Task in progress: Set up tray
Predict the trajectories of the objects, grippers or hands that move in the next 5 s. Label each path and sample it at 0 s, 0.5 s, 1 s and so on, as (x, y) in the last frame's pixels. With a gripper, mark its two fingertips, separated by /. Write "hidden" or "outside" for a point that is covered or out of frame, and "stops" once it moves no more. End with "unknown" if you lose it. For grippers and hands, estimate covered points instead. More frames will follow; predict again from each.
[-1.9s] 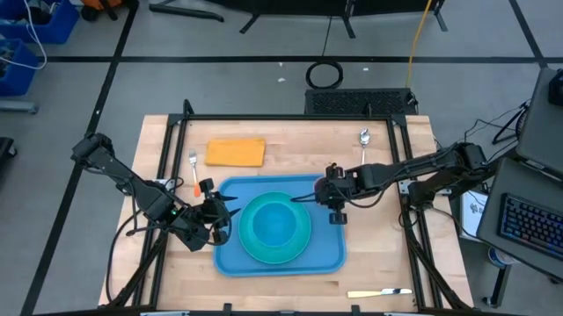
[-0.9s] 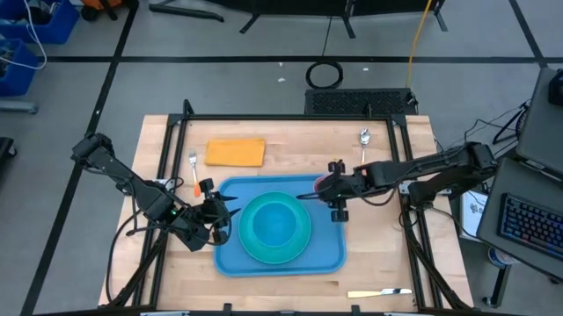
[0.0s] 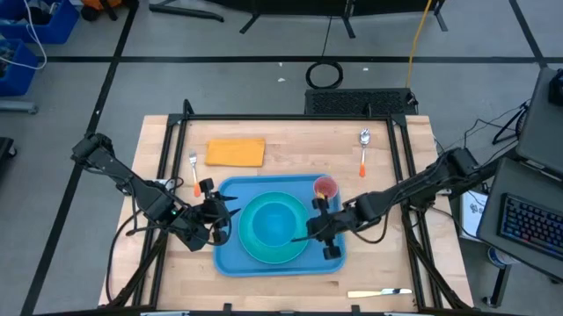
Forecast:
robot's left gripper: (238, 197)/(241, 207) (239, 197)/(241, 207) (239, 197)/(241, 207) (239, 197)/(241, 207) (239, 197)/(241, 207) (239, 197)/(241, 207) (239, 197)/(241, 207) (237, 192)/(241, 202) (231, 176)/(235, 185) (228, 162)/(232, 171) (221, 157)/(223, 165)

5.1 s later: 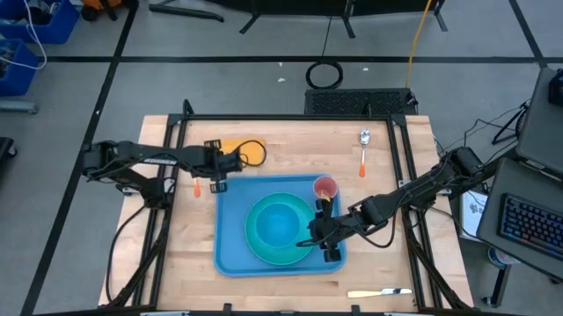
folded orange napkin: (235, 152) (235, 152) (235, 152) (236, 152) (237, 152) (236, 152) (234, 155) (232, 159) (231, 163) (227, 177) (225, 191)
robot's left gripper: (220, 160)/(222, 169) (218, 164)/(218, 172) (215, 158)/(214, 166) (219, 155)/(219, 163) (220, 158)/(219, 162) (218, 161)/(218, 161) (215, 162)/(215, 163) (212, 172)/(212, 172) (211, 177)/(211, 177) (211, 191)/(211, 191) (213, 204)/(213, 204)

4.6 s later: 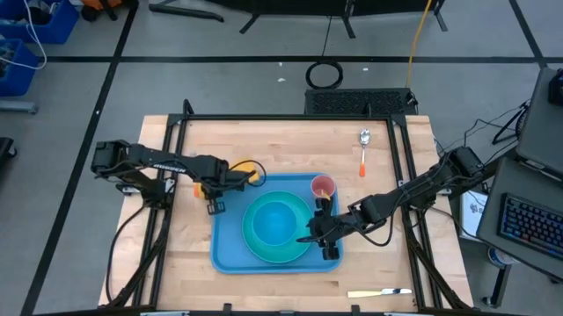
folded orange napkin: (227, 179) (224, 193) (226, 205) (231, 210) (233, 212) (233, 212) (234, 213) (235, 215) stops
robot's left gripper: (210, 192)/(210, 192) (214, 207)/(214, 207) (225, 220)/(226, 221) (232, 225)/(233, 227) (235, 226)/(237, 230) (224, 212)/(223, 217) (227, 217)/(226, 222) (231, 220)/(231, 225) (236, 222)/(237, 227) (238, 226)/(240, 230) (237, 228)/(239, 232)

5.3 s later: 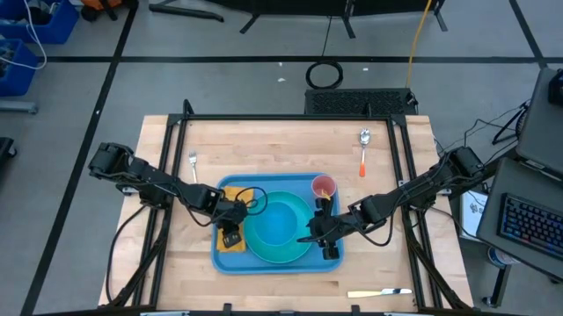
robot's right gripper: (308, 238)/(307, 227) (308, 239)/(308, 227) (312, 236)/(311, 228) (308, 232)/(308, 232) (310, 231)/(310, 231) (311, 231)/(311, 231) (313, 232)/(313, 232) (313, 233)/(313, 233) (313, 234)/(313, 234) (310, 236)/(310, 236) (308, 238)/(308, 238)

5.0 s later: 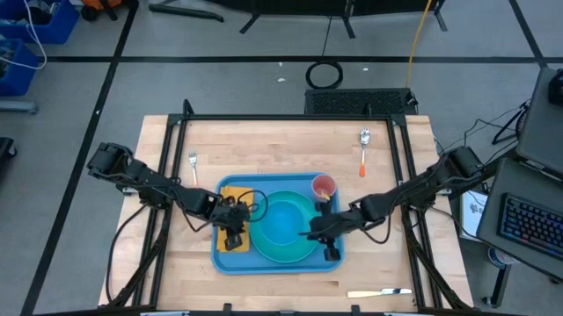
robot's left gripper: (244, 226)/(245, 231) (245, 225)/(246, 230) (245, 227)/(246, 232) (237, 202)/(239, 207) (223, 170)/(227, 173) (213, 162)/(217, 164) (196, 164)/(202, 165) (184, 172)/(196, 172) (189, 173)/(197, 173) stops
robot's right gripper: (308, 238)/(308, 238) (307, 242)/(307, 242) (307, 242)/(307, 242) (306, 234)/(306, 234) (310, 211)/(310, 211) (314, 196)/(314, 196) stops

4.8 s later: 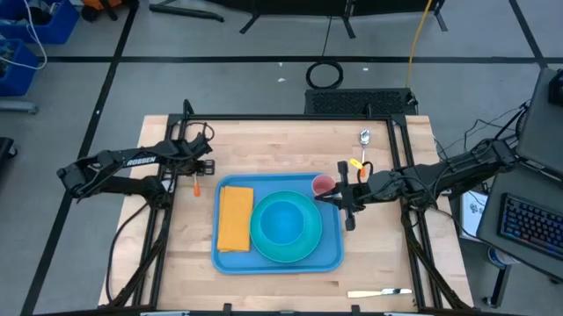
orange-handled fork: (194, 174) (196, 174) (197, 174) (202, 180) (214, 192) (223, 208) (225, 214) stops
robot's left gripper: (189, 173)/(197, 173) (196, 171)/(196, 172) (196, 172)/(197, 172) (203, 176)/(204, 176) (215, 189)/(216, 189) (225, 202)/(225, 202) (228, 213)/(228, 214) stops

